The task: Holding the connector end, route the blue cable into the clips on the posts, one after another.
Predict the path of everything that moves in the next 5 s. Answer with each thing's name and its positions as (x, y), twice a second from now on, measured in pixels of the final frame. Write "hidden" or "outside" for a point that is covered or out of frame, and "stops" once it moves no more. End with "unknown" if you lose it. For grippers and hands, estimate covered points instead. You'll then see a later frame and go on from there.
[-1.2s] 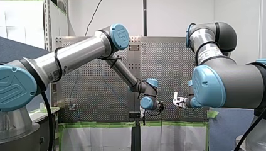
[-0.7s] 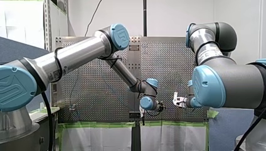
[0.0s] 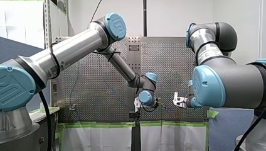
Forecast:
thin blue cable: (109, 87) (109, 87) (109, 87) (109, 87) (110, 86) (113, 85) (116, 84) (118, 83) stops
robot's left gripper: (157, 104) (150, 93) (140, 84) (137, 75) (133, 72) (128, 70) (123, 77) (119, 84) stops
robot's right gripper: (180, 104) (179, 105) (179, 104) (179, 104) (179, 104) (182, 106) (186, 101) (185, 93) stops

